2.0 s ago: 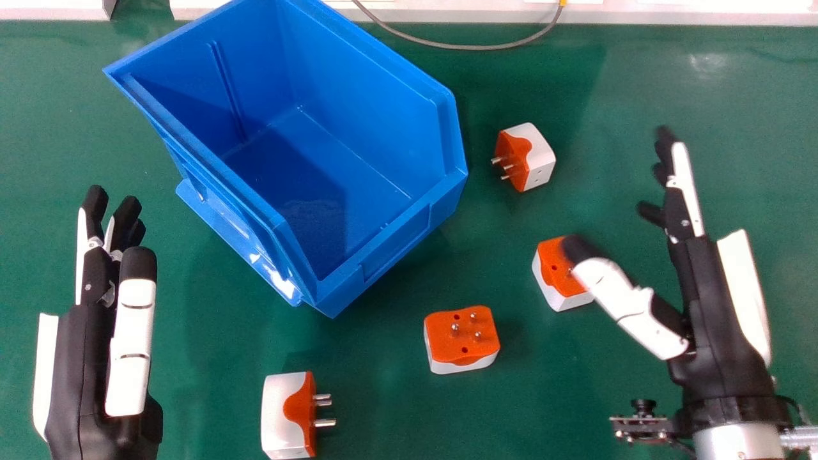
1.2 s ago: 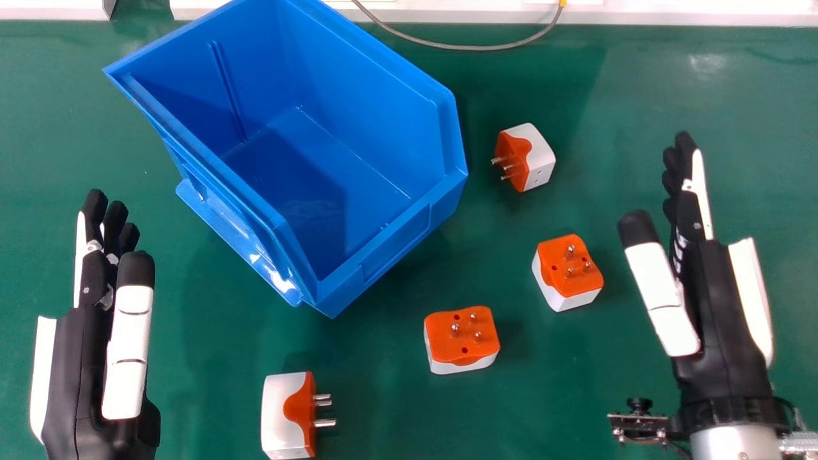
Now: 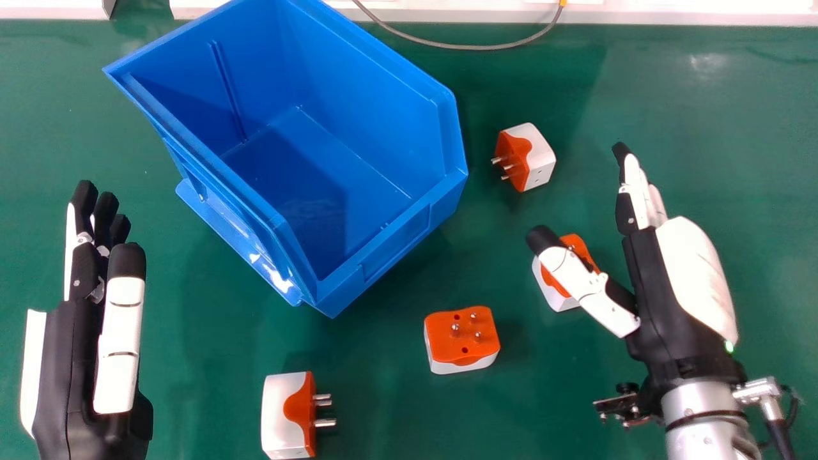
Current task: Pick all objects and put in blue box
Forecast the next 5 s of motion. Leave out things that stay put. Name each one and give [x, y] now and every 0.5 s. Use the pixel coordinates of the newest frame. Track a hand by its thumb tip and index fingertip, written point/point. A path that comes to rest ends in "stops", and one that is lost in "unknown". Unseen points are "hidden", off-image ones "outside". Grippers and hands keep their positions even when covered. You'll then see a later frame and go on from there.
left robot hand: [128, 249]/[86, 187] [125, 249]/[83, 187] [124, 252]/[82, 188] [120, 254]/[78, 190] [116, 257]/[74, 193] [109, 258]/[67, 194] [107, 261]/[67, 195] [103, 253]/[62, 192] [99, 250]/[59, 190] [96, 248]/[55, 189] [94, 245]/[53, 187]
right robot hand: [537, 235]/[620, 148] [507, 280]/[619, 174] [506, 298]/[608, 183] [517, 303]/[604, 192] [528, 308]/[599, 201] [524, 307]/[596, 201] [524, 308]/[583, 207] [530, 310]/[576, 209] [538, 305]/[575, 215] [546, 299]/[574, 222] [550, 297]/[574, 226]

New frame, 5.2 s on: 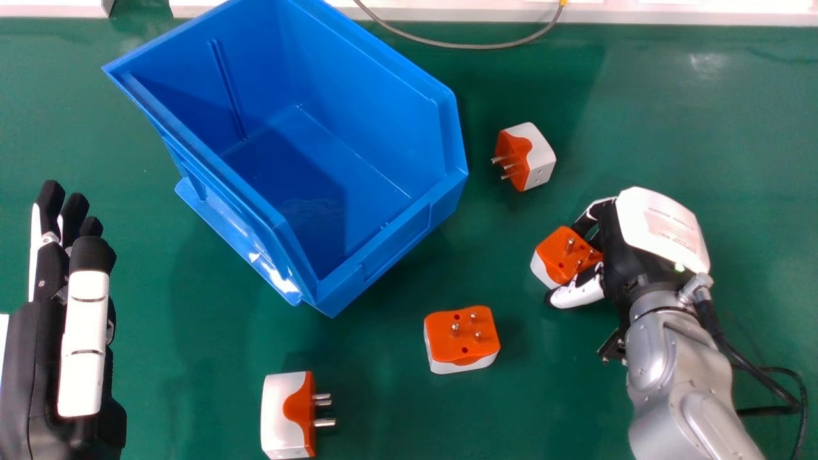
orange and white plug adapter: [566, 262] [564, 270] [571, 248] [562, 224] [553, 200] [534, 179] [475, 175] [403, 166] [331, 138] [285, 128] [312, 154]
left robot hand: [93, 244]/[52, 187] [96, 243]/[54, 184] [98, 239]/[55, 180] [100, 236]/[56, 177] [102, 233]/[58, 174] [105, 231]/[60, 171] [112, 229]/[68, 168] [119, 230]/[77, 169] [124, 229]/[81, 170] [124, 225]/[78, 166] [120, 227]/[75, 165]
right robot hand: [551, 298]/[574, 227] [547, 308]/[573, 238] [553, 287]/[580, 216] [543, 265]/[572, 188] [532, 242]/[564, 160] [513, 223]/[545, 136] [458, 221]/[483, 128] [390, 211]/[406, 118] [321, 181]/[332, 93] [284, 164]/[289, 85] [294, 165]/[295, 91]

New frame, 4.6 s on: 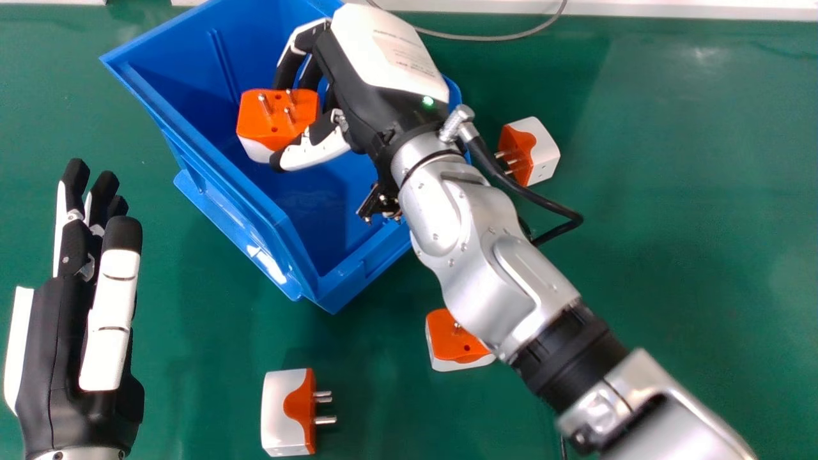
orange and white plug adapter: [277, 127] [321, 161] [349, 167] [367, 153] stops
left robot hand: [124, 224]/[77, 165] [119, 227]/[75, 165] [117, 227]/[73, 164] [115, 225]/[70, 164] [120, 218]/[75, 157] [120, 220]/[75, 160] [115, 224]/[68, 163] [112, 228]/[64, 166] [109, 234]/[63, 171] stops
right robot hand: [277, 161]/[281, 84] [298, 166]/[299, 93] [306, 168]/[304, 99] [304, 169]/[303, 105] [248, 130]/[240, 50] [236, 109]/[229, 15] [305, 121]/[305, 10] [422, 170]/[437, 65] [511, 223]/[545, 72] [521, 235]/[568, 46] [546, 233]/[550, 66]

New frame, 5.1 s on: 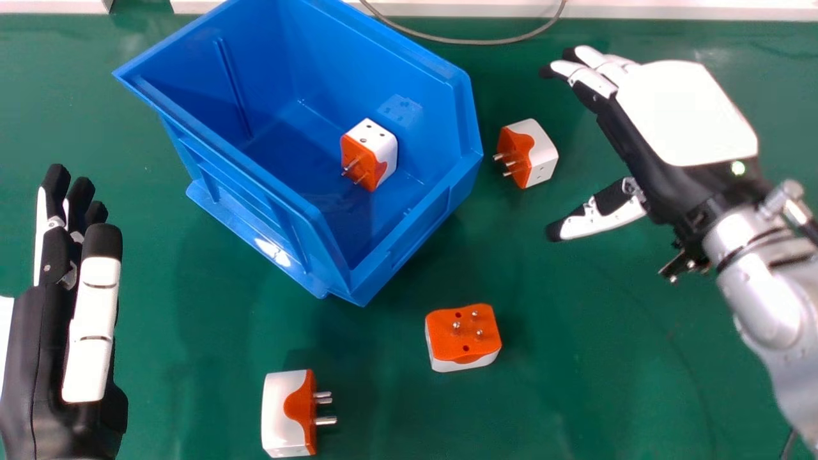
right robot hand: [552, 233]/[544, 72] [558, 226]/[536, 81] [564, 219]/[527, 91] [567, 214]/[522, 99] [565, 213]/[522, 104] [565, 211]/[524, 107] [566, 209]/[525, 107] [558, 206]/[517, 104] [550, 197]/[515, 102] [543, 182]/[518, 104] [539, 170]/[520, 104]

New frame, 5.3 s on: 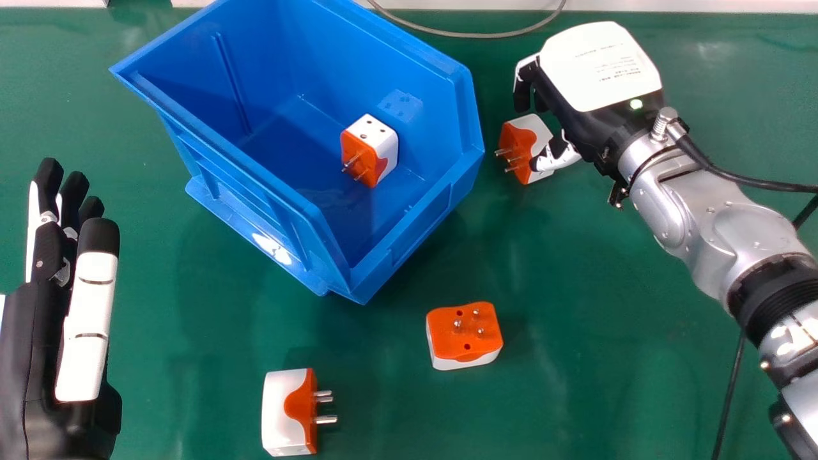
left robot hand: [98, 224]/[50, 164] [95, 222]/[46, 164] [94, 218]/[46, 160] [99, 218]/[51, 161] [96, 219]/[45, 162] [73, 220]/[26, 165] [63, 233]/[10, 174] [55, 236]/[5, 177] [49, 238]/[2, 180] [45, 239]/[0, 182] [52, 234]/[5, 177]
right robot hand: [536, 164]/[521, 105] [537, 166]/[523, 111] [539, 175]/[520, 109] [545, 188]/[512, 84] [549, 196]/[512, 84] [544, 213]/[502, 106] [536, 220]/[496, 123] [534, 205]/[497, 128] [533, 196]/[499, 132] [534, 199]/[505, 133] [536, 181]/[511, 109]

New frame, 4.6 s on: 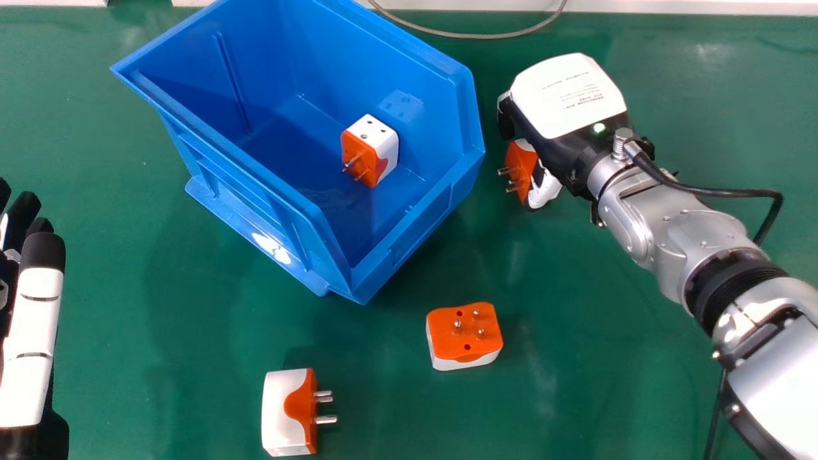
orange and white plug adapter: [533, 167] [537, 140] [540, 113] [539, 96] [518, 123] [497, 150] [435, 155] [362, 154] [332, 149] [345, 156] [356, 171]
left robot hand: [45, 239]/[0, 183] [53, 233]/[7, 175] [62, 226]/[14, 168] [71, 220]/[20, 162] [81, 215]/[26, 158] [90, 211]/[32, 154] [92, 206]/[35, 150] [93, 201]/[37, 145] [96, 202]/[47, 144] [94, 209]/[45, 151] [88, 221]/[36, 165]
right robot hand: [534, 199]/[506, 133] [537, 176]/[512, 103] [540, 153]/[518, 73] [538, 141]/[518, 54] [521, 174]/[496, 79] [503, 207]/[474, 105] [444, 209]/[408, 110] [375, 203]/[332, 110] [344, 192]/[302, 109] [355, 191]/[313, 121] [368, 202]/[324, 138]

